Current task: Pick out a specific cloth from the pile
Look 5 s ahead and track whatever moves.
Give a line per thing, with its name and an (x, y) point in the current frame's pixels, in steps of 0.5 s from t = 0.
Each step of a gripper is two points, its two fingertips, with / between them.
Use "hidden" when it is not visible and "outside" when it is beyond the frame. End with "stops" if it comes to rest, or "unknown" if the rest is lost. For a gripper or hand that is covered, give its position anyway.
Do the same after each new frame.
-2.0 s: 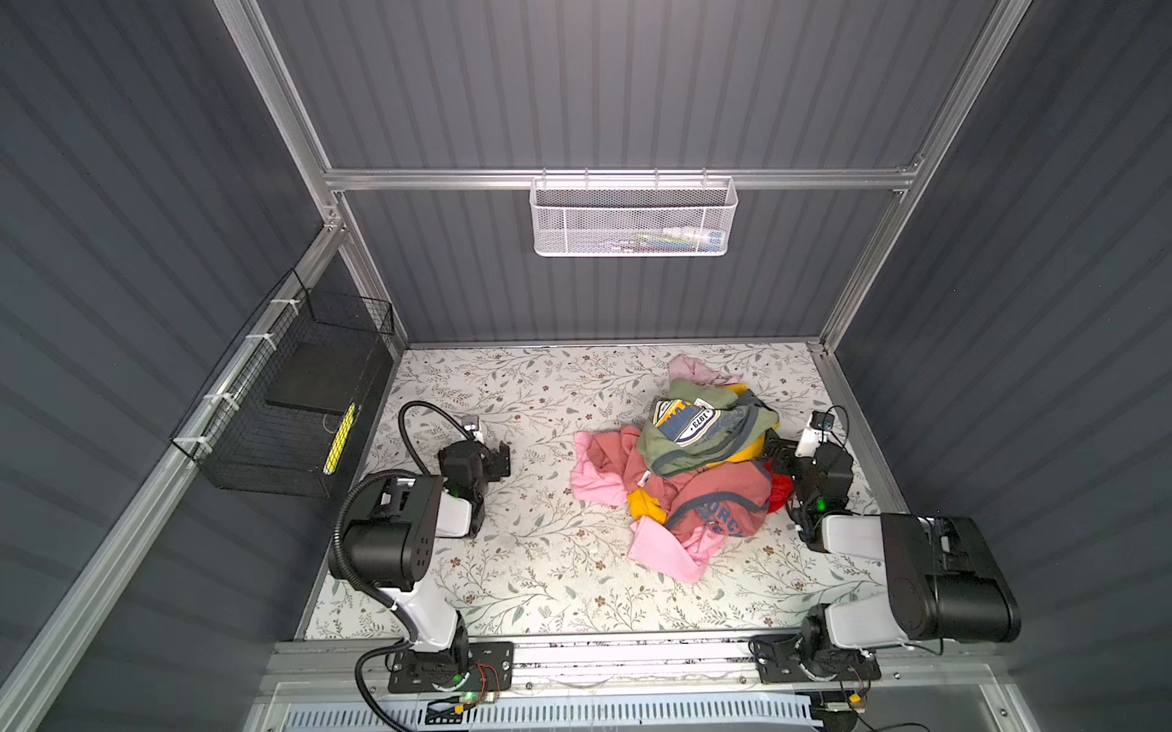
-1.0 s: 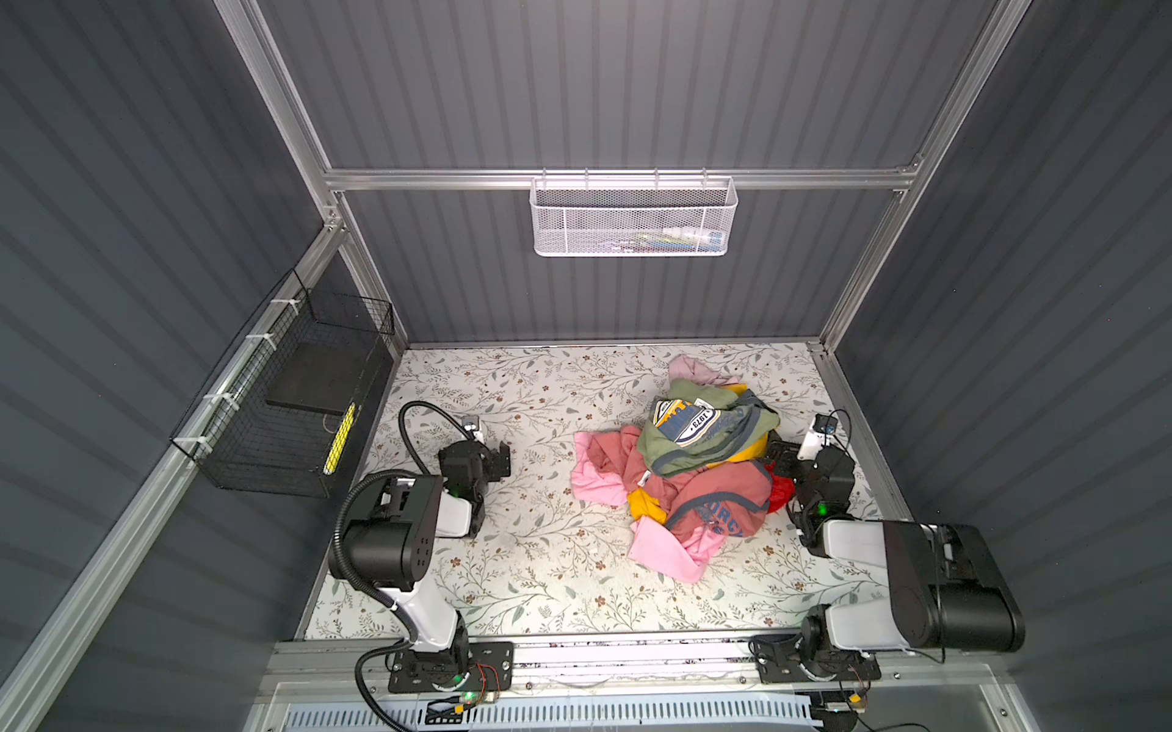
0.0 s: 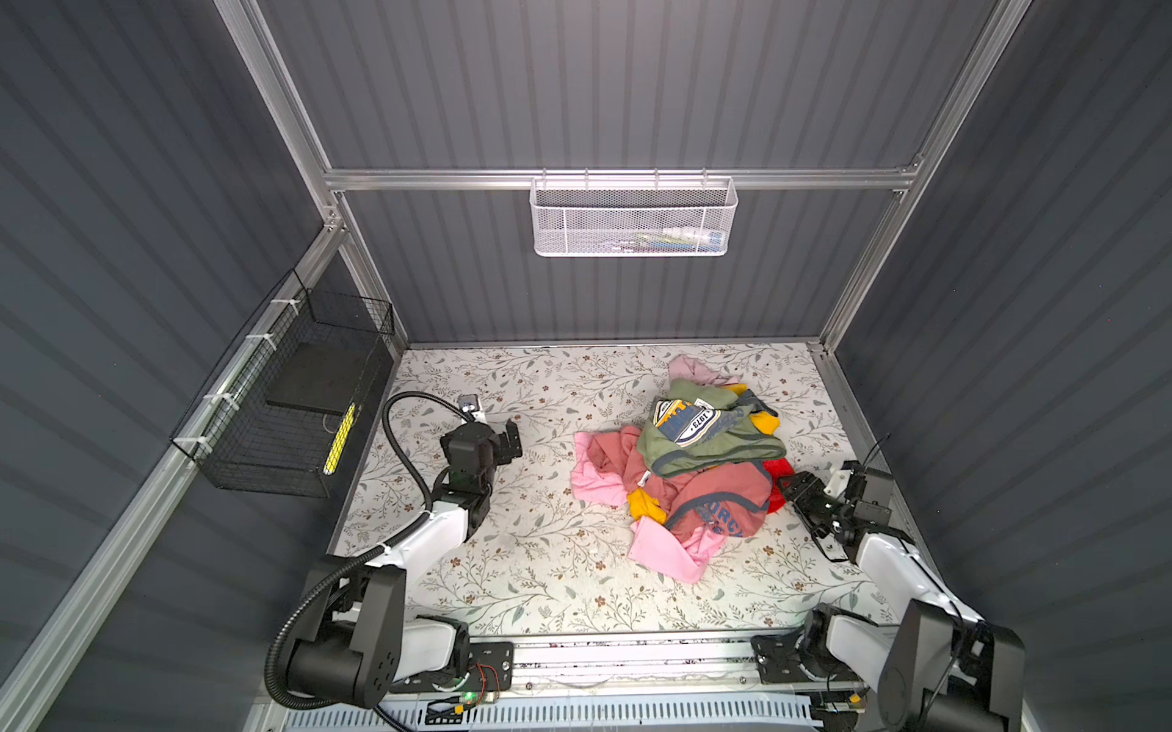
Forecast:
red cloth: (769, 483) (769, 483) (772, 480) (783, 468) (796, 457) (799, 451) (786, 437) (784, 426) (790, 417) (805, 407) (771, 414)
yellow cloth: (714, 456) (714, 456) (714, 456) (715, 456) (724, 461) (734, 466) (729, 462) (730, 447) (734, 446) (740, 447) (742, 459)
dusty rose printed shirt: (696, 490) (696, 490) (696, 490) (698, 491) (706, 498) (716, 507) stops
left gripper: (469, 419)/(513, 423) (469, 424)/(512, 427) (470, 427)/(512, 430) (473, 428)/(515, 432) (484, 430)/(524, 434) (523, 433)/(553, 442) (599, 448)/(618, 464) (665, 460)/(682, 479) (706, 467)/(717, 489) (717, 463)/(728, 485) (705, 456)/(716, 478)
right gripper: (778, 483)/(800, 472) (776, 487)/(796, 474) (778, 485)/(792, 475) (791, 471)/(798, 464) (810, 450)/(817, 445) (815, 431)/(823, 426) (789, 411)/(796, 405) (792, 389)/(799, 384) (804, 359)/(811, 354) (826, 319)/(835, 315) (769, 349)/(777, 344)

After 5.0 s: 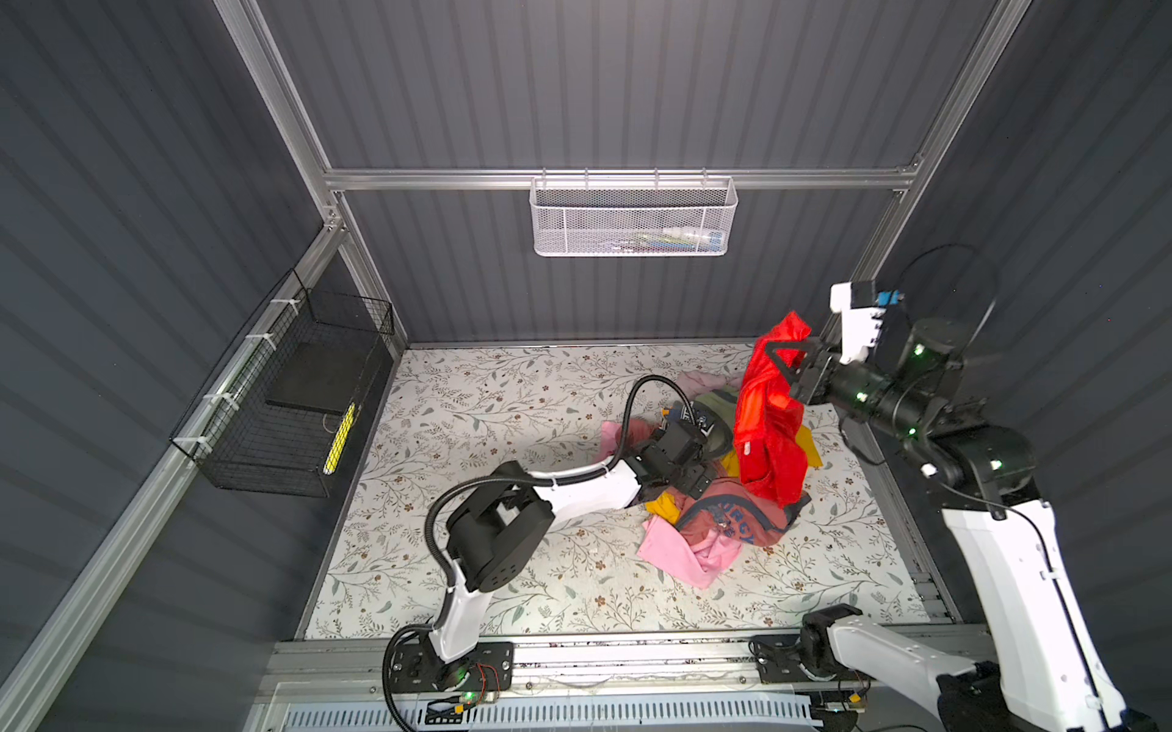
red cloth: (771, 414) (734, 461) (733, 463) (745, 463) (745, 462) (740, 448) (723, 422) (694, 394) (599, 370) (501, 369) (515, 398)
left gripper: (705, 456)/(716, 478) (667, 450)/(676, 472) (681, 465)/(692, 489) (723, 452)/(734, 474) (723, 440)/(729, 456) (725, 412)/(729, 421) (708, 377)/(713, 386) (673, 345)/(679, 354) (582, 302)/(589, 310) (516, 301)/(524, 307) (532, 343)/(539, 348)
right gripper: (769, 350)/(776, 344) (731, 447)/(738, 439) (740, 463)/(747, 456) (749, 465)/(758, 456) (746, 458)/(765, 448) stops

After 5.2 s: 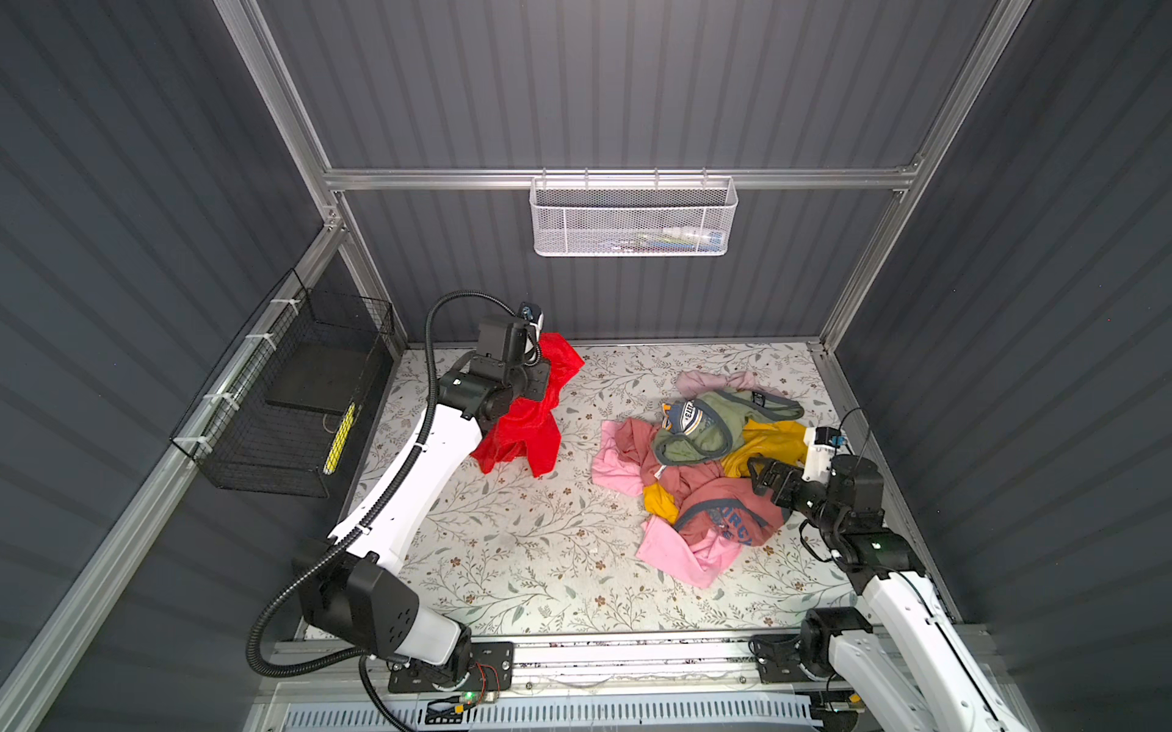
red cloth: (524, 410) (514, 428) (513, 443) (526, 450) (535, 449) (533, 449) (529, 445) (518, 439) (501, 430) (494, 423) (491, 420)
left gripper: (540, 361)/(548, 366) (505, 382)/(513, 389) (495, 409)/(504, 417) (517, 427)/(529, 432) (530, 428)/(546, 432) (552, 428)/(572, 431) (557, 442)/(571, 447) (538, 433)/(551, 437) (522, 425)/(535, 428) (515, 421)/(528, 423) (515, 418)/(537, 423)

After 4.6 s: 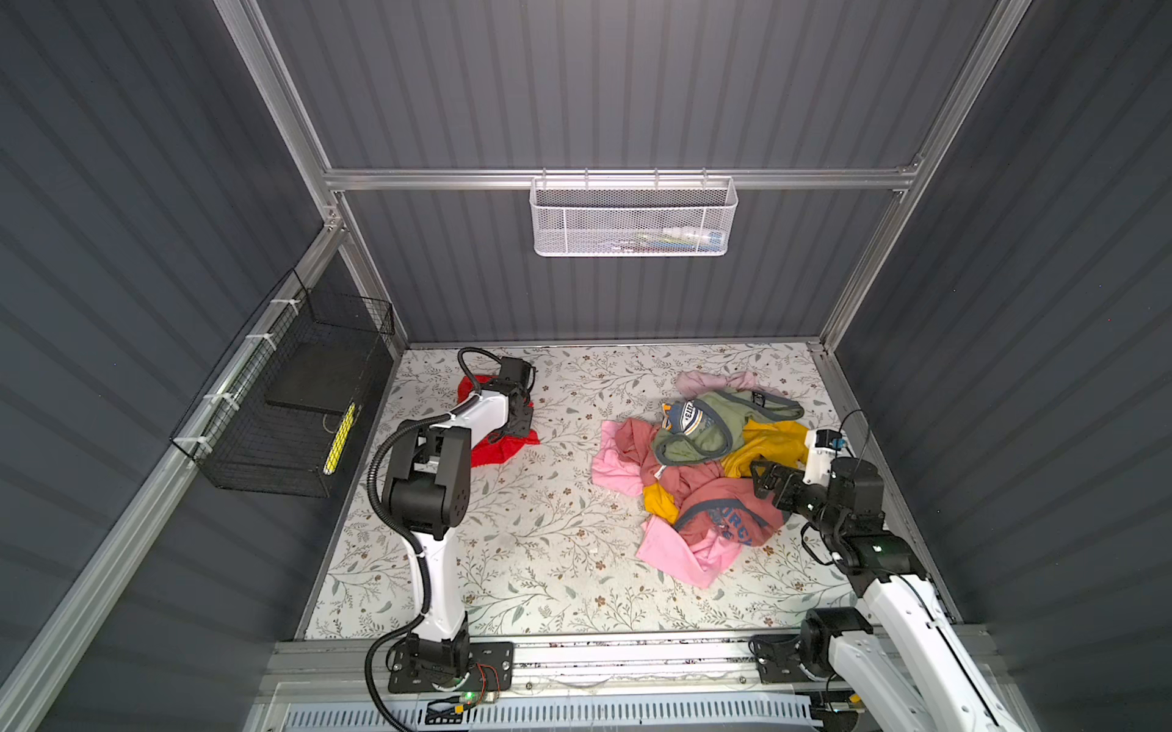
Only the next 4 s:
left gripper: (515, 421)/(529, 423) (516, 417)/(540, 423) (502, 418)/(542, 426) (463, 433)/(527, 436) (452, 443)/(520, 442) (442, 454)/(508, 450) (434, 456)/(493, 450) (442, 446)/(497, 442) (450, 443)/(501, 443)
right gripper: (751, 468)/(771, 459) (759, 455)/(785, 452) (766, 445)/(797, 447) (764, 446)/(801, 446) (759, 442)/(798, 441) (759, 435)/(799, 435) stops

